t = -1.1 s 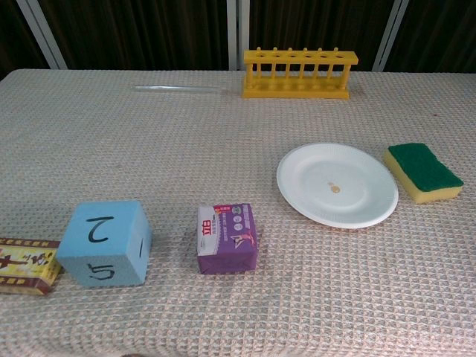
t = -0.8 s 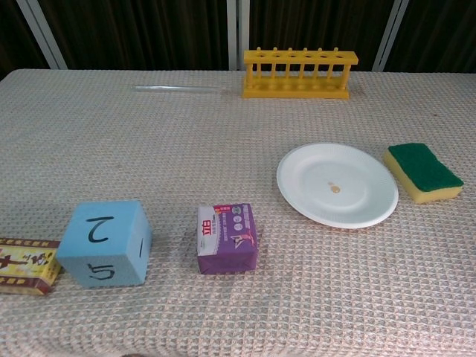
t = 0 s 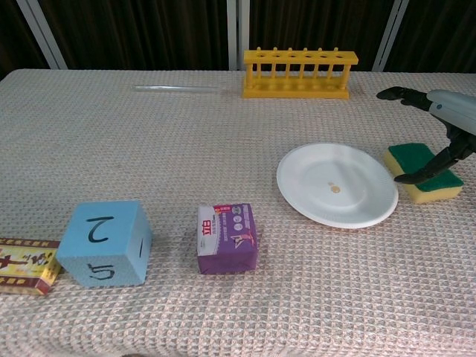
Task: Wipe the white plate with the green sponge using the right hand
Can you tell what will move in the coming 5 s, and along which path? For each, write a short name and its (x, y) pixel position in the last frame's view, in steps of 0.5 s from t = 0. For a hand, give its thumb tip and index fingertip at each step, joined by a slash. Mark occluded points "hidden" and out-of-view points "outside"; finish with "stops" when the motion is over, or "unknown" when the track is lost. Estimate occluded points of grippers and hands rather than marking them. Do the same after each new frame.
green and yellow sponge: (422, 173) (429, 171) (447, 169) (448, 170) (448, 164) (449, 156) (427, 142) (372, 161) (348, 163) (334, 170) (360, 159)
right robot hand: (395, 179)/(377, 95) (424, 196)/(405, 120) (468, 187)/(447, 116) (466, 193)/(437, 128) (458, 180)/(436, 144) (458, 167)/(441, 139) (442, 150)/(419, 127) (391, 165)/(360, 147) (366, 165)/(337, 149) (352, 171)/(322, 154) (378, 161)/(349, 145)

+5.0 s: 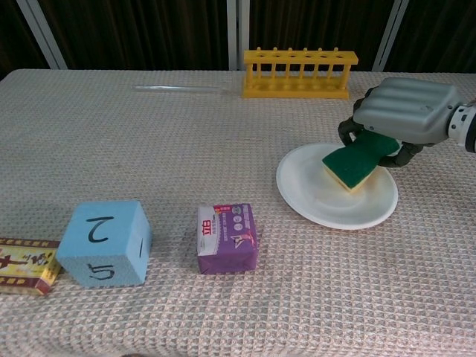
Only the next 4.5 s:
green and yellow sponge: (360, 159) (324, 176) (358, 158) (318, 178) (358, 165) (375, 125) (368, 113) (350, 115) (346, 120) (346, 120)
white paper plate: (337, 186) (334, 186) (335, 185) (328, 185) stops
right robot hand: (378, 161)/(349, 145) (341, 178)/(310, 162) (376, 160)/(347, 145) (337, 181)/(306, 166) (375, 168)/(346, 152) (389, 133)/(367, 112) (378, 125)/(363, 101) (370, 124)/(351, 84) (383, 127)/(353, 62) outside

